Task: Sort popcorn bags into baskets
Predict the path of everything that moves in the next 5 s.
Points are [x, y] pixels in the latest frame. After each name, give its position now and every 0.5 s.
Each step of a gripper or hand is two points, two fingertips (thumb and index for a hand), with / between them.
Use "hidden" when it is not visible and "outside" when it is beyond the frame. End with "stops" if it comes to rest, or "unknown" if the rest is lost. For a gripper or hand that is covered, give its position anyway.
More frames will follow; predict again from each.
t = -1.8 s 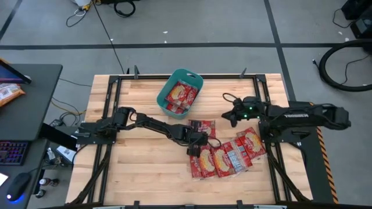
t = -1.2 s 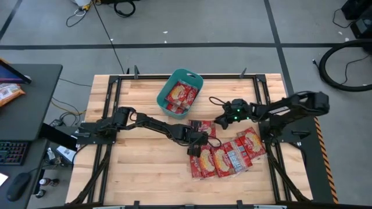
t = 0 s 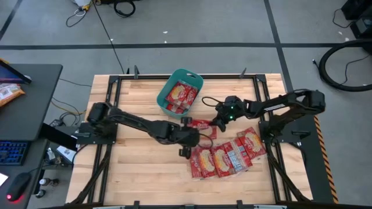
red popcorn bag: [202, 129] [199, 125] [193, 106] [186, 94] [180, 95] [180, 94] [180, 93] stops
human hand: outside outside outside outside [210, 207]/[205, 201] [213, 202]/[205, 188] [205, 208]/[206, 200] outside outside outside outside
robot's left gripper: [195, 134]/[195, 138] [182, 137]/[182, 142] [172, 132]/[172, 137] [168, 130]/[168, 135] [169, 124]/[169, 128] [169, 123]/[169, 128] [168, 120]/[169, 124] [162, 122]/[163, 126] [160, 133]/[160, 138] stops
robot's right gripper: [208, 124]/[209, 124] [206, 119]/[206, 118] [201, 97]/[201, 96] [191, 88]/[191, 87] [183, 88]/[182, 87] [184, 82]/[183, 76] [182, 86]/[182, 79] [190, 104]/[190, 96] [201, 119]/[201, 111] [205, 135]/[205, 127] [208, 150]/[208, 142]

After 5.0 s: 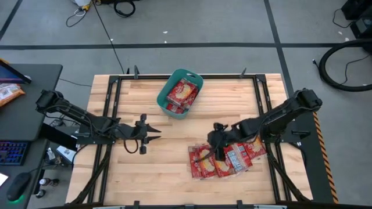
red popcorn bag: [237, 156] [237, 156] [237, 156] [218, 148] [204, 137] [203, 134] [203, 133] [203, 132] [203, 133] [203, 134] [201, 136]
red popcorn bag: [223, 160] [223, 160] [223, 160] [215, 159] [210, 158] [210, 157] [210, 156] [211, 154] [213, 153] [216, 151] [218, 150]
red popcorn bag: [208, 161] [208, 161] [208, 161] [202, 162] [199, 163] [199, 163] stops
red popcorn bag: [199, 162] [199, 162] [199, 162] [195, 164] [192, 166] stops
robot's left gripper: [162, 132]/[162, 136] [162, 131]/[162, 136] [163, 126]/[163, 130] [164, 125]/[164, 130] [164, 127]/[164, 131] [167, 130]/[167, 134] [167, 130]/[167, 134] [167, 130]/[167, 135] [168, 131]/[168, 135] [180, 134]/[180, 141] [190, 131]/[190, 140]
robot's right gripper: [208, 150]/[208, 142] [219, 161]/[220, 154] [242, 158]/[244, 153] [225, 150]/[226, 146] [208, 144]/[209, 139] [207, 145]/[208, 138] [209, 147]/[210, 136] [211, 143]/[211, 138] [212, 141]/[212, 140] [210, 141]/[210, 141] [208, 143]/[208, 143]

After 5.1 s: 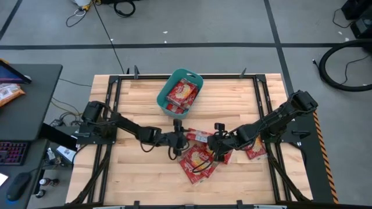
red popcorn bag: [201, 137] [201, 139] [198, 113] [193, 106] [188, 99] [186, 95] stops
robot's left gripper: [190, 131]/[190, 139] [190, 136]/[190, 136] [186, 116]/[186, 117] [178, 95]/[179, 95] [174, 91]/[176, 92] [180, 95]/[182, 100] [190, 133]/[188, 138] [193, 138]/[192, 143] stops
robot's right gripper: [208, 143]/[208, 143] [206, 144]/[206, 143] [223, 123]/[225, 119] [225, 125]/[227, 121] [224, 127]/[227, 123] [221, 134]/[223, 130] [218, 157]/[219, 152] [231, 167]/[231, 162] [229, 168]/[229, 161] [224, 170]/[224, 162] [226, 166]/[226, 160]

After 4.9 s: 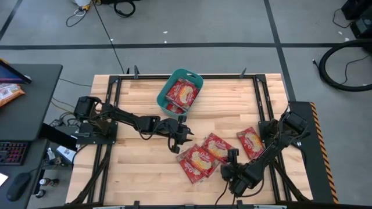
red popcorn bag: [218, 147] [219, 146] [215, 145] [211, 145] [208, 148] [208, 139] [201, 112] [192, 86] [185, 84] [182, 88] [179, 90]
robot's left gripper: [194, 135]/[193, 140] [194, 135]/[193, 140] [198, 141]/[196, 149] [201, 138]/[199, 147] [199, 138]/[198, 144] [197, 136]/[197, 137] [192, 114]/[192, 115] [182, 88]/[183, 89] [178, 88]/[179, 89] [180, 94]/[183, 99] [183, 109]/[185, 116]
robot's right gripper: [225, 167]/[225, 160] [227, 161]/[227, 161] [221, 157]/[221, 157] [216, 157]/[216, 157] [211, 155]/[211, 155] [217, 151]/[217, 149] [228, 142]/[229, 138] [229, 137]/[230, 134] [229, 136]/[231, 133] [228, 138]/[229, 134] [234, 139]/[236, 136]

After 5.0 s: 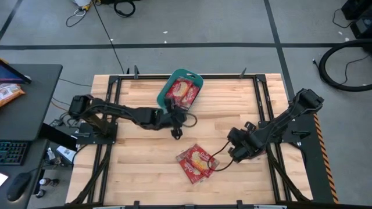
red popcorn bag: [251, 143] [251, 143] [251, 143] [243, 142] [226, 128] [206, 111] [192, 99] [187, 95] [181, 91] stops
robot's left gripper: [183, 109]/[185, 116] [182, 114]/[184, 122] [182, 115]/[184, 122] [184, 122]/[184, 129] [182, 133]/[181, 140] [171, 134]/[171, 142] [164, 126]/[165, 134] [164, 119]/[166, 127] stops
robot's right gripper: [234, 139]/[236, 136] [238, 146]/[243, 140] [240, 147]/[243, 143] [237, 146]/[237, 146] [218, 138]/[218, 137] [204, 115]/[204, 115] [188, 98]/[188, 98] [179, 95]/[178, 95] [179, 86]/[178, 84] [182, 90]/[182, 85] [184, 115]/[185, 109]

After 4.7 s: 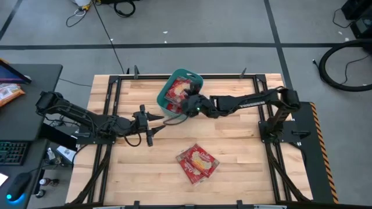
red popcorn bag: [202, 160] [202, 160] [202, 160] [210, 149] [218, 137] [220, 135] [220, 134] [219, 132] [217, 130] [211, 120] [201, 105]
robot's right gripper: [185, 95]/[185, 90] [184, 128]/[184, 122] [194, 155]/[194, 150] [203, 163]/[203, 158] [219, 141]/[220, 136] [211, 142]/[213, 137] [212, 142]/[215, 135] [214, 141]/[216, 136] [213, 140]/[213, 139] [204, 124]/[204, 124] [200, 99]/[200, 99]

